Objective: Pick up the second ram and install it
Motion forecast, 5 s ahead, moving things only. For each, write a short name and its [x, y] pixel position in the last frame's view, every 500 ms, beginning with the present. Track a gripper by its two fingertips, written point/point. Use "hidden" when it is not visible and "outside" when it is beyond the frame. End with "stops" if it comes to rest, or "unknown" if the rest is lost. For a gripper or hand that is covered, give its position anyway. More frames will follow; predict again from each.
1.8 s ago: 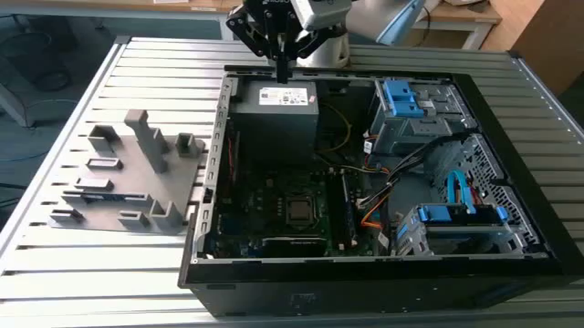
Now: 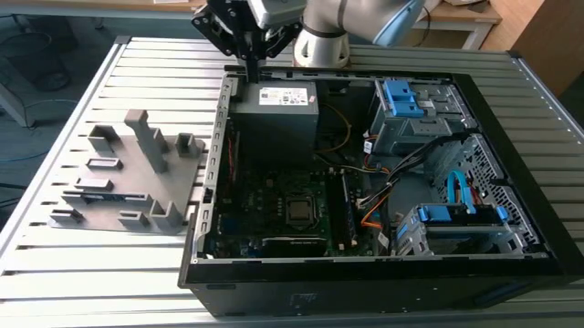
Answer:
gripper: [254, 78]/[254, 78] [245, 78]/[245, 78] [238, 78]/[237, 78] [231, 78]/[231, 78] [224, 79]/[224, 79] [218, 79]/[218, 79] [215, 80]/[215, 80] [212, 81]/[212, 81] [209, 81]/[209, 81] [207, 82]/[206, 82] [198, 84]/[198, 84]

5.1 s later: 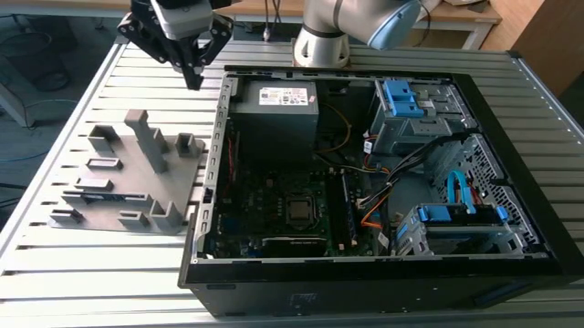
gripper: [197, 85]/[197, 85] [190, 88]/[190, 88] [183, 89]/[183, 89] [166, 89]/[166, 89] [154, 90]/[154, 90] [147, 93]/[147, 93] [140, 95]/[140, 95] [134, 98]/[134, 98] [122, 108]/[122, 108] [121, 115]/[121, 115] [117, 121]/[117, 121]

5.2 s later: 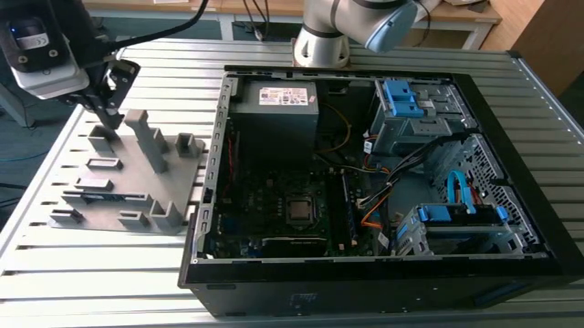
gripper: [116, 123]/[116, 123] [111, 126]/[111, 126] [107, 129]/[107, 129] [106, 131]/[106, 131] [105, 133]/[104, 133] [103, 134]/[103, 134] [102, 136]/[102, 136] [101, 138]/[101, 138] [101, 141]/[101, 141] [102, 143]/[101, 143] [102, 146]/[102, 146]

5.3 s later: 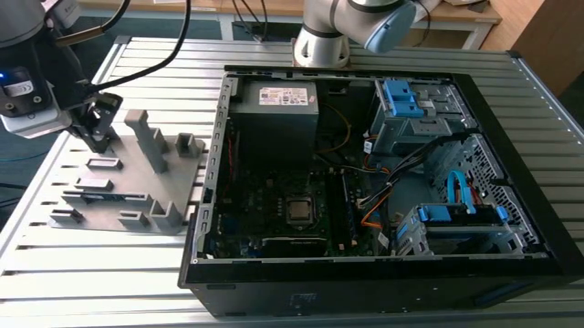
gripper: [102, 147]/[102, 147] [103, 150]/[103, 150] [104, 153]/[104, 153] [105, 155]/[105, 155] [107, 158]/[106, 158] [107, 161]/[107, 161] [107, 166]/[107, 166] [108, 170]/[108, 170] [107, 172]/[107, 172] stops

